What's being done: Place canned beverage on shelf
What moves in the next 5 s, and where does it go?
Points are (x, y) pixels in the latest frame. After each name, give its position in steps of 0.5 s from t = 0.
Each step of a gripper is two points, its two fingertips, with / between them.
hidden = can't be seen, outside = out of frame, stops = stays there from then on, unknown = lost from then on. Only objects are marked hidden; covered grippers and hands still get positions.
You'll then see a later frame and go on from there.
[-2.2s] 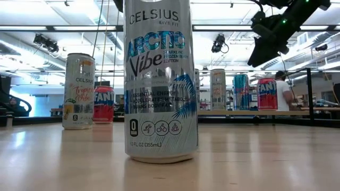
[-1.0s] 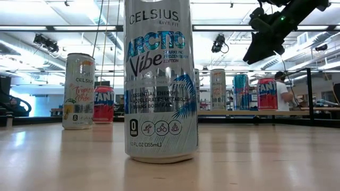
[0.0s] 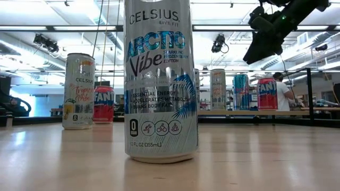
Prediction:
Celsius Arctic Vibe can: (160, 67) (160, 67) (160, 67) (160, 67) (160, 67) (160, 67) (160, 67) (160, 67) (158, 66) (167, 67) (175, 54)
robot's left gripper: outside outside outside outside outside outside outside outside (172, 14)/outside (177, 36)/outside (190, 27)/outside

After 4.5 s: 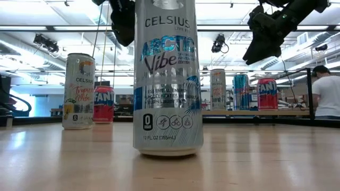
Celsius Arctic Vibe can: (167, 67) (175, 54) (184, 41) (190, 40) (192, 56) (195, 72) (196, 83) stops
robot's left gripper: (177, 36)/outside (190, 27)/outside (197, 7)/outside (190, 33)/(195, 24) (196, 56)/(200, 51) (195, 67)/(199, 61) (197, 74)/(201, 68) (197, 76)/(201, 69) stops
robot's right gripper: (244, 60)/(247, 64) (244, 60)/(247, 64) (244, 60)/(247, 64) (243, 59)/(246, 64) (241, 60)/(245, 65) (240, 61)/(244, 66) (239, 61)/(243, 66) (239, 61)/(243, 66) (239, 61)/(243, 66) (239, 61)/(243, 66) (215, 43)/(218, 48)

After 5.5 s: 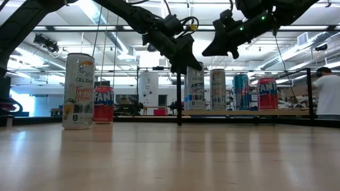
robot's left gripper: (196, 77)/(200, 70) (197, 76)/(201, 70) (196, 76)/(200, 70) (196, 75)/(200, 70) (195, 76)/(200, 70) (195, 76)/(200, 70) (195, 75)/(200, 70) (196, 75)/(201, 67) (195, 73)/(200, 65) (192, 62)/(197, 54) (185, 52)/(189, 42)
robot's right gripper: (202, 54)/(203, 55) (196, 59)/(196, 59) (193, 65)/(193, 65) (195, 59)/(195, 59) (188, 22)/(188, 22) stops

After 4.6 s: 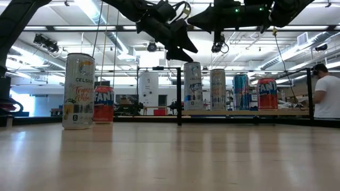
robot's left gripper: (192, 61)/(196, 52) (183, 45)/(187, 35) (169, 25)/(172, 11) (165, 22)/(167, 5) (158, 13)/outside (154, 13)/outside (151, 12)/outside (130, 12)/outside (117, 17)/outside (95, 39)/(97, 25) (80, 55)/(81, 42)
robot's right gripper: (188, 21)/(188, 21) (188, 21)/(188, 21) (188, 17)/(188, 18) (189, 17)/(189, 18) (187, 9)/(187, 13) outside/(185, 9) outside/(187, 3) outside outside outside outside

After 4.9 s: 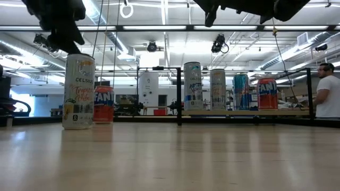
Celsius Tropical Vibe can: (79, 91) (79, 91) (79, 91) (79, 91) (79, 91) (80, 91) (81, 91) (83, 91) (87, 91) (103, 89) (129, 89)
robot's left gripper: (83, 57)/(84, 44) (70, 53)/(67, 37) (64, 56)/(62, 41) (61, 62)/(59, 50) (67, 67)/(65, 58) (69, 73)/(71, 67) (76, 79)/(78, 77) (84, 84)/(87, 84) (91, 82)/(94, 81) (109, 82)/(111, 78) (134, 84)/(136, 77)
robot's right gripper: outside outside outside outside outside outside outside outside outside outside/(185, 7) (184, 23)/(180, 33)

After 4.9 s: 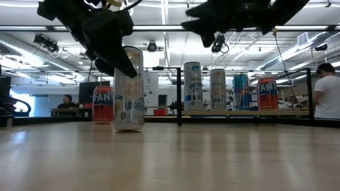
Celsius Tropical Vibe can: (129, 89) (130, 89) (131, 89) (132, 89) (132, 89) (138, 84) (145, 78) (150, 74) (152, 70) (161, 60) (181, 36)
robot's left gripper: (133, 83)/(135, 76) (136, 83)/(138, 76) (136, 83)/(138, 76) (136, 83)/(138, 76) (137, 82)/(139, 76) (137, 83)/(139, 76) (144, 76)/(146, 68) (153, 65)/(155, 56) (155, 63)/(157, 54) (158, 57)/(160, 45) (166, 39)/(168, 25)
robot's right gripper: (187, 14)/(182, 25) (172, 36)/(169, 46) (174, 12)/(168, 26) (170, 16)/(166, 30) (159, 34)/(157, 45) (144, 43)/(144, 52) (143, 37)/(143, 48) (142, 36)/(143, 48) (143, 34)/(143, 45) (144, 28)/(144, 40) (167, 7)/(164, 18)

